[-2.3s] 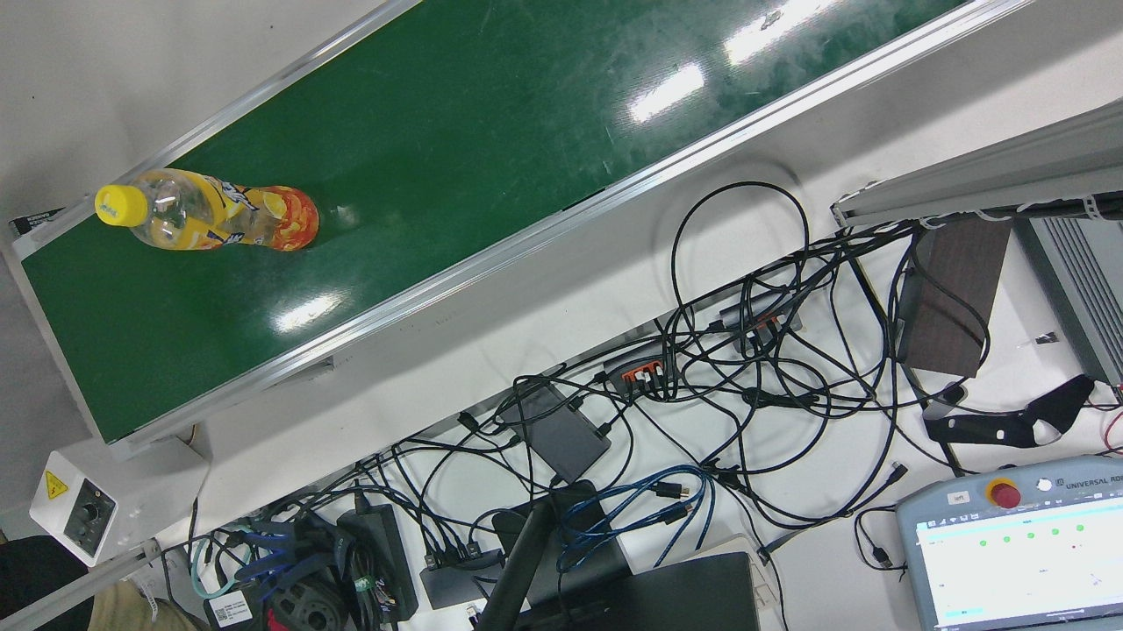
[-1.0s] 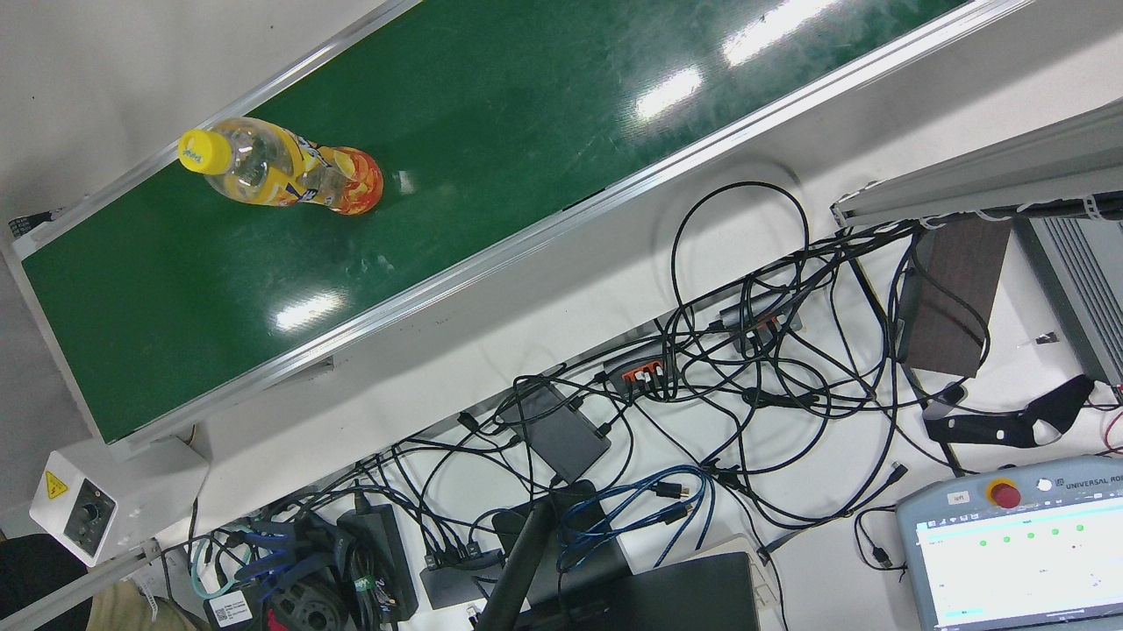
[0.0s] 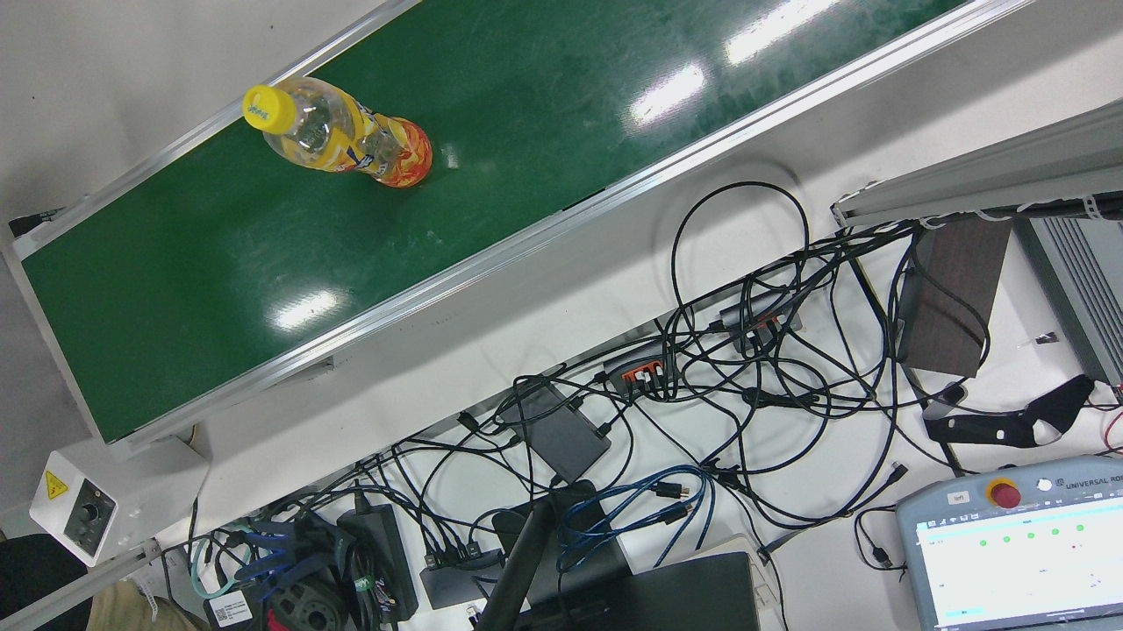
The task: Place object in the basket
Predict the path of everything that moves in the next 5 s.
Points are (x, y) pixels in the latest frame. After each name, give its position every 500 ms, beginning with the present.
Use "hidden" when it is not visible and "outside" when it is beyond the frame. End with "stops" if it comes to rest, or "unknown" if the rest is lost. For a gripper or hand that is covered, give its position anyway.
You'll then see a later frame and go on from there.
plastic bottle with yellow cap: (340, 131) (371, 115) (402, 97) (436, 78) (470, 58) (497, 42) (521, 28) (553, 17) (594, 10) (634, 2) (674, 0)

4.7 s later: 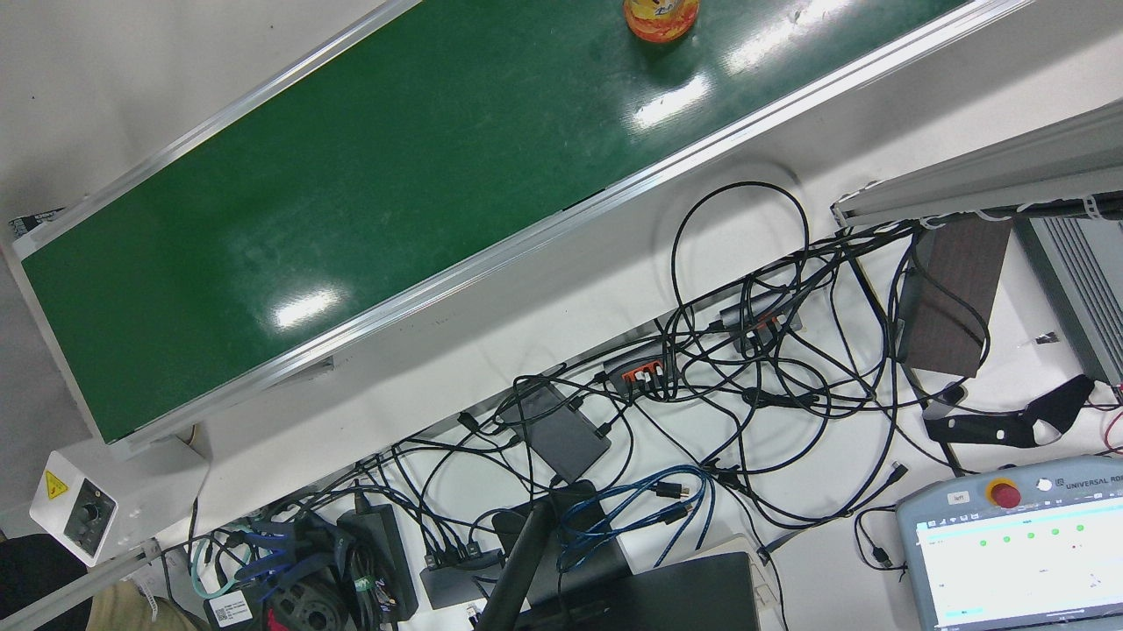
plastic bottle with yellow cap: (648, 0) (687, 0) hidden hidden hidden hidden hidden hidden hidden hidden hidden

